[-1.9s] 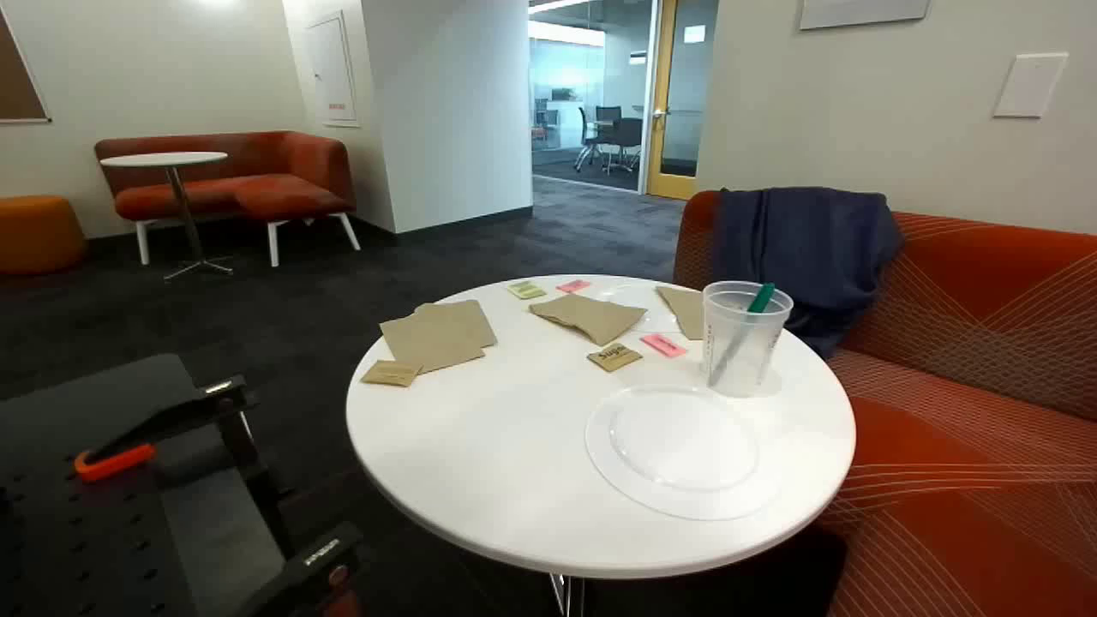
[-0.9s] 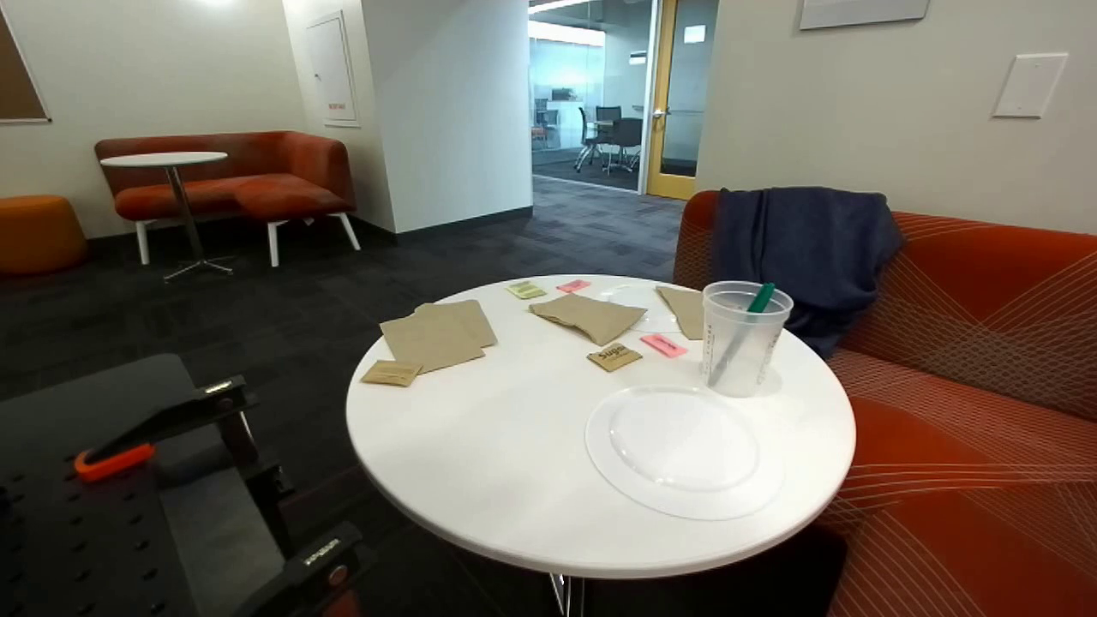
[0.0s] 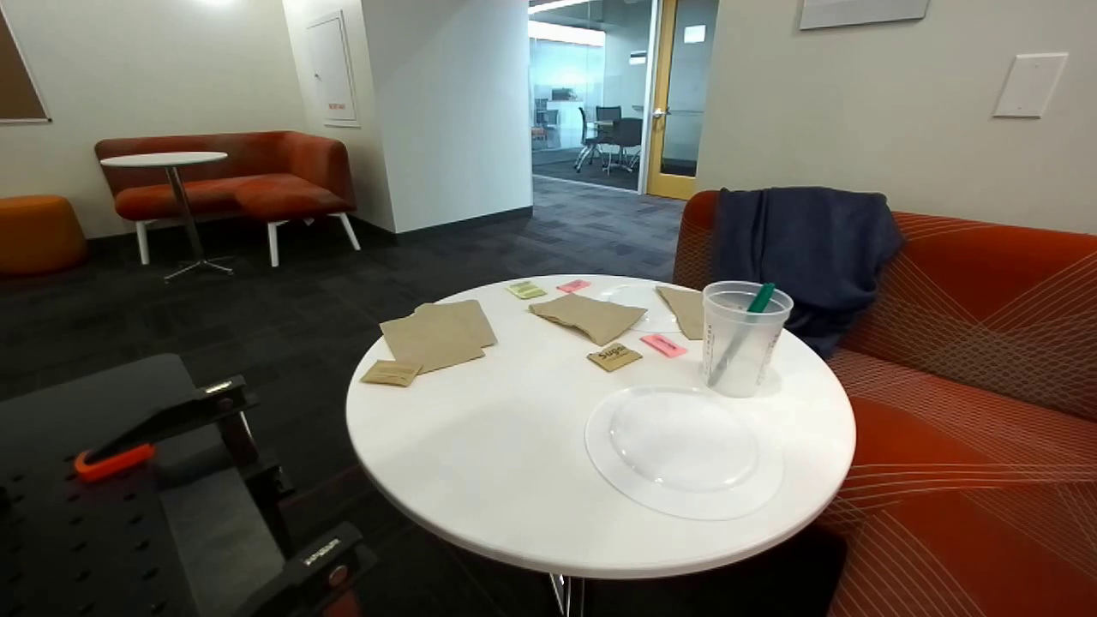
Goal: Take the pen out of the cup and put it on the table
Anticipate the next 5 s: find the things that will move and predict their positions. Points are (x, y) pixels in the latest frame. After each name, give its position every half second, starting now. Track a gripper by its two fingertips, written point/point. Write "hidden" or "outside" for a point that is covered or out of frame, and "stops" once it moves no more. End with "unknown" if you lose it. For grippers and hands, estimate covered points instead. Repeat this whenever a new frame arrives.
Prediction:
gripper: outside outside outside outside outside/(751, 27) (855, 58)/(743, 70) (831, 122)/(733, 121) (809, 163)/(725, 155) (800, 186)/(721, 175) (798, 189)/(720, 178) (777, 218)/(704, 205)

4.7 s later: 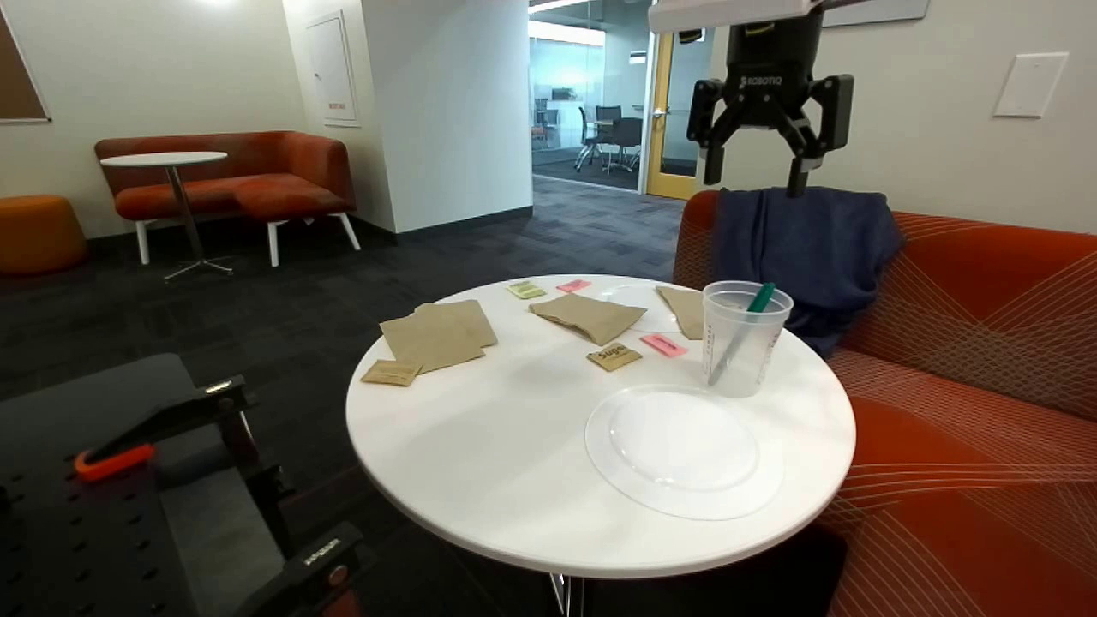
gripper: (793, 198)/(716, 186) (772, 227)/(702, 213) (759, 250)/(710, 237) (763, 264)/(716, 251) (767, 285)/(722, 271) (765, 302)/(724, 288) (770, 307)/(730, 292) (767, 314)/(727, 299) (769, 325)/(730, 310) (756, 329)/(745, 325) (745, 325)/(734, 321)

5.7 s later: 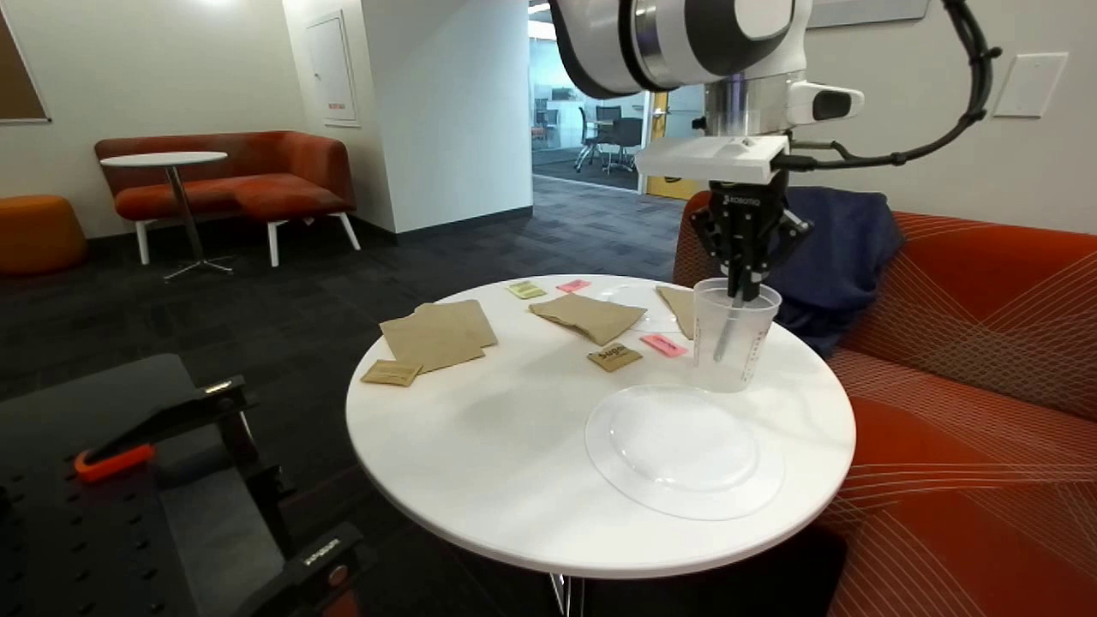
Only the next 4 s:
green-capped marker pen: (732, 310) (736, 257) (727, 185) (653, 213) (602, 252) (589, 304) (586, 368) (585, 391) (584, 391)
gripper: (750, 299)/(739, 296) (753, 242)/(740, 241) (736, 156)/(722, 158) (646, 178)/(633, 180) (613, 237)/(600, 237) (597, 292)/(585, 291) (599, 337)/(582, 335) (630, 313)/(572, 313) (634, 209)/(562, 224)

